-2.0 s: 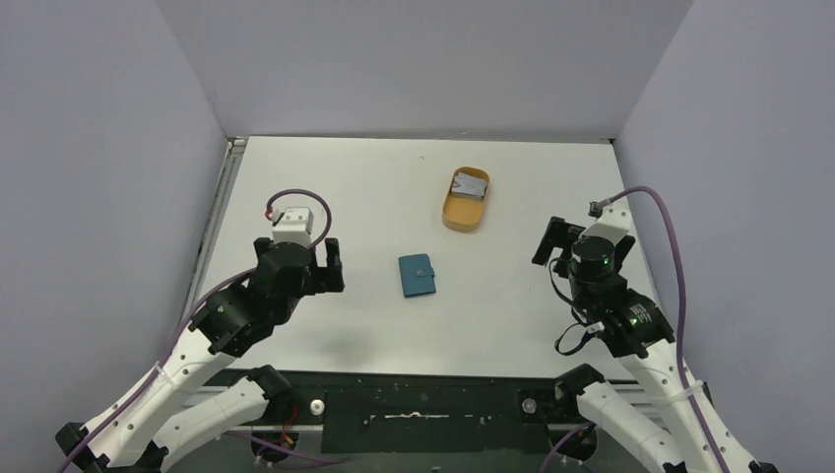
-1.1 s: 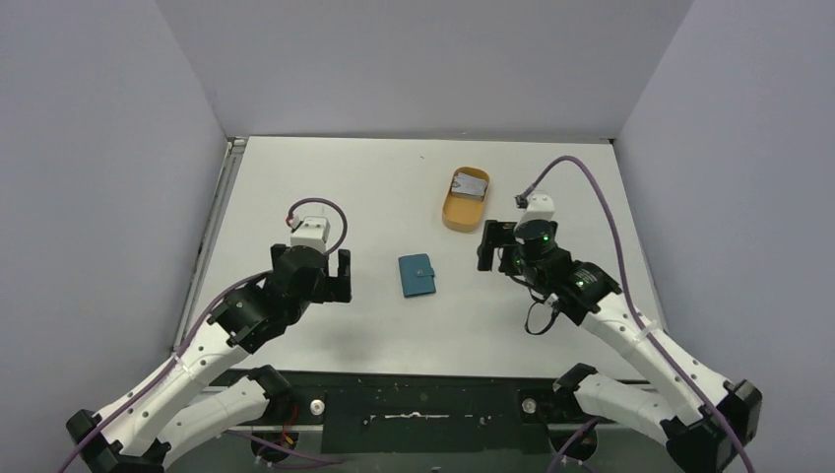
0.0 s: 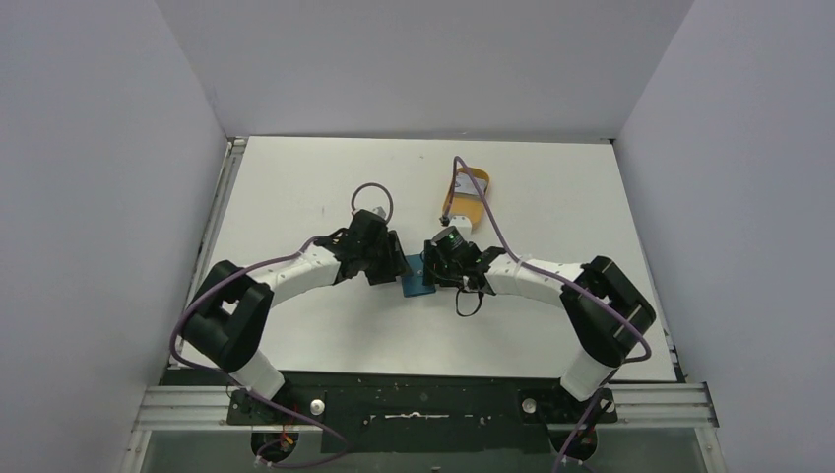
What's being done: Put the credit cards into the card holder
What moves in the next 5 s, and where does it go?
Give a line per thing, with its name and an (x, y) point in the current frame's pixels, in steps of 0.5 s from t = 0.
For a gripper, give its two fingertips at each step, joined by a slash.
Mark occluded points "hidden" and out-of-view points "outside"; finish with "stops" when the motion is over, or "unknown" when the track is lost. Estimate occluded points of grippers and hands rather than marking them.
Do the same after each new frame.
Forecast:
teal card holder: (417, 276) (421, 278) (431, 296) stops
robot's left gripper: (400, 277)/(413, 272) (407, 288)/(417, 285) (422, 310)/(428, 309) (420, 303)/(426, 301) (431, 301)/(431, 301) (432, 300)/(433, 299) (427, 296)/(431, 294) (414, 300)/(423, 297) (415, 298)/(423, 296) stops
robot's right gripper: (425, 276)/(446, 276) (425, 280)/(436, 281) (439, 303)/(450, 303) (447, 291)/(463, 290) (434, 297)/(449, 294) (432, 297)/(448, 294) (434, 290)/(451, 287) (433, 293)/(453, 290) (433, 299)/(454, 294) (430, 298)/(451, 293) (435, 296)/(447, 293)

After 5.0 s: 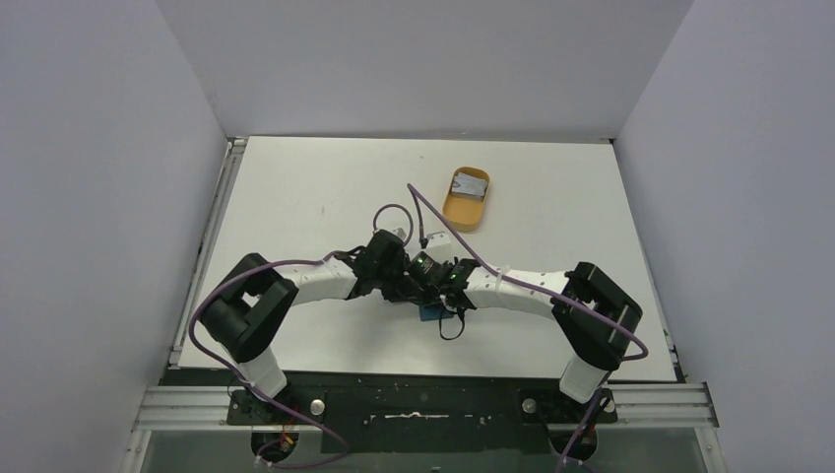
teal card holder: (436, 299) (437, 298) (440, 299) (454, 303) (447, 301) (445, 301) (447, 303) stops
robot's left gripper: (421, 298)/(423, 297) (424, 296)/(425, 295) (424, 296)/(425, 296) (416, 300)/(432, 296) (424, 298)/(452, 291) (431, 297)/(455, 291) (436, 299)/(441, 299) (427, 310)/(427, 310) (409, 312)/(432, 306) (406, 300)/(431, 296) (417, 305)/(440, 301)
robot's right gripper: (435, 296)/(447, 293) (441, 295)/(442, 294) (454, 290)/(454, 290) (475, 295)/(475, 295) (465, 292)/(465, 292) (461, 290)/(461, 290) (462, 288)/(462, 288) (479, 304)/(479, 304) (469, 288)/(469, 288) (469, 288)/(469, 288) (492, 301)/(493, 301)

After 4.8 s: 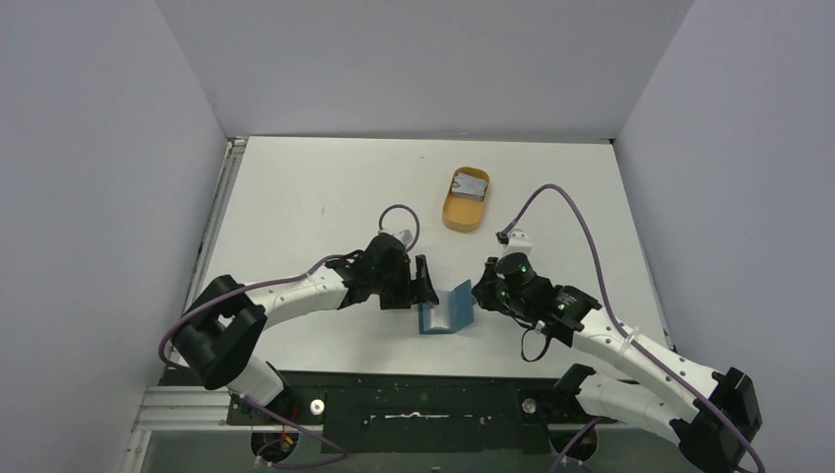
robot's left gripper: (414, 305)/(438, 301) (417, 304)/(441, 300) (410, 294)/(433, 289) (405, 299)/(428, 293) (407, 300)/(429, 295) (426, 294)/(446, 288) (444, 291)/(461, 285) (463, 285)/(477, 280) (478, 290)/(492, 286) (474, 290)/(490, 285) (435, 278)/(459, 273)
robot's right gripper: (475, 290)/(475, 290) (494, 307)/(522, 312) (464, 291)/(480, 290) (435, 306)/(459, 302) (456, 308)/(470, 307) (461, 308)/(481, 308) (455, 309)/(478, 308) (462, 303)/(479, 301) (462, 313)/(471, 312) (468, 319)/(475, 319) (477, 321)/(485, 322)

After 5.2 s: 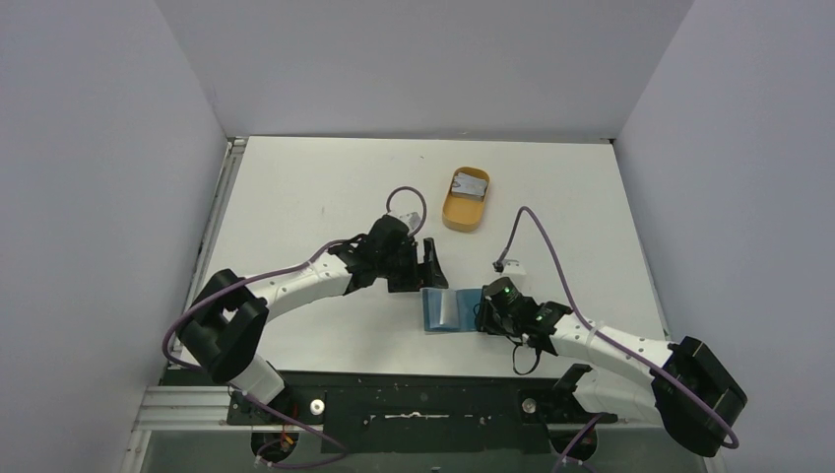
robot's left gripper: (423, 288)/(448, 284) (411, 305)/(432, 303) (421, 313)/(432, 311) (436, 311)/(437, 311) (443, 312)/(443, 312) (443, 312)/(443, 312) (444, 312)/(444, 312) (443, 313)/(443, 313) (444, 313)/(444, 313) (441, 310)/(441, 310) (424, 306)/(437, 304)
robot's right gripper: (477, 320)/(484, 320) (476, 316)/(482, 317) (476, 316)/(482, 317) (477, 315)/(483, 316) (480, 318)/(498, 321) (475, 296)/(495, 297) (449, 312)/(478, 312) (447, 314)/(476, 312) (466, 314)/(477, 314) (479, 316)/(485, 317) (485, 319)/(491, 319)

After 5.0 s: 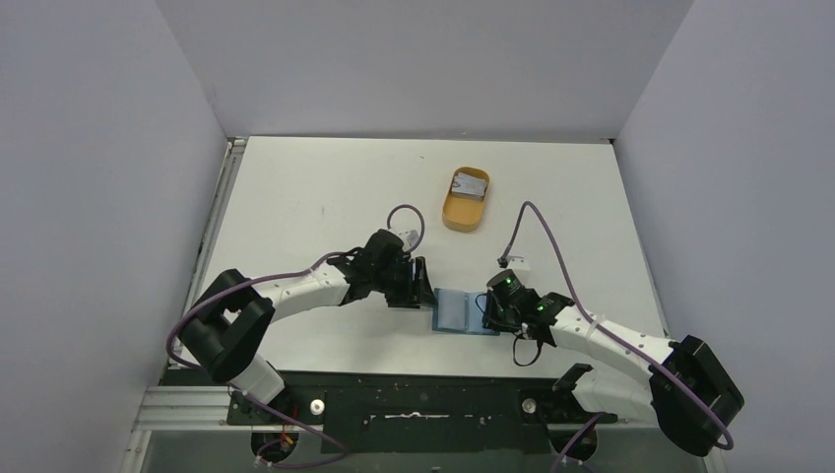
robot's left gripper: (424, 305)/(438, 304) (468, 292)/(475, 292) (464, 307)/(466, 307) (462, 305)/(464, 305) (441, 295)/(445, 294) (430, 306)/(437, 304) (428, 310)/(438, 307) (437, 303)/(447, 301) (431, 311)/(441, 309) stops
robot's right gripper: (485, 319)/(492, 320) (485, 320)/(494, 321) (497, 318)/(509, 319) (476, 308)/(485, 309) (462, 309)/(472, 310) (461, 311)/(478, 312) (467, 310)/(479, 311) (463, 313)/(493, 313) (455, 312)/(487, 309) (449, 313)/(482, 310) (458, 313)/(475, 312)

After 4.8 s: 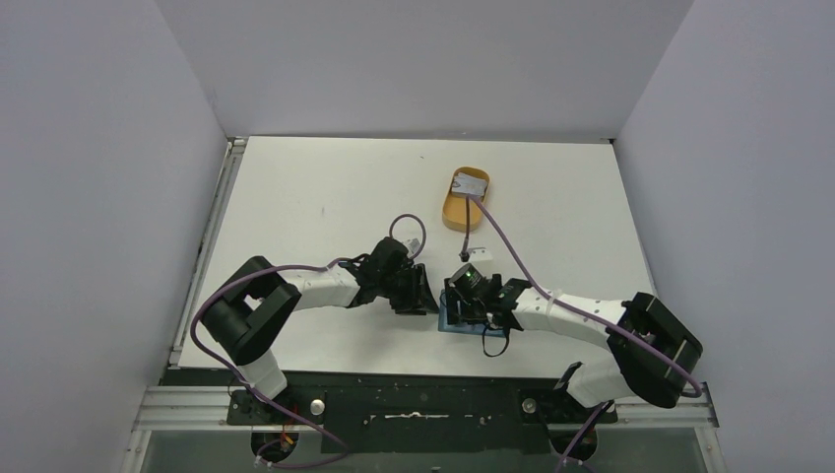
orange oval tray: (466, 199) (466, 199) (466, 199) (466, 199) (466, 199) (466, 199) (467, 206) (454, 241) stops
grey credit cards: (470, 186) (470, 186) (470, 186) (470, 186) (470, 186) (470, 186) (470, 192) (450, 228) (442, 236) stops
robot's left gripper: (430, 312)/(439, 310) (430, 311)/(439, 310) (430, 311)/(439, 309) (422, 311)/(433, 308) (394, 302)/(410, 299) (376, 308)/(394, 303) (373, 310)/(390, 306) (376, 309)/(392, 306) (375, 315)/(392, 312) (376, 318)/(392, 315) (368, 315)/(396, 309)
robot's right gripper: (453, 314)/(479, 312) (467, 314)/(481, 313) (475, 315)/(491, 315) (458, 299)/(488, 300) (491, 229)/(513, 240) (468, 206)/(487, 214) (475, 222)/(483, 224) (485, 257)/(486, 256) (479, 257)/(480, 257) (476, 248)/(488, 242) (473, 224)/(495, 224)

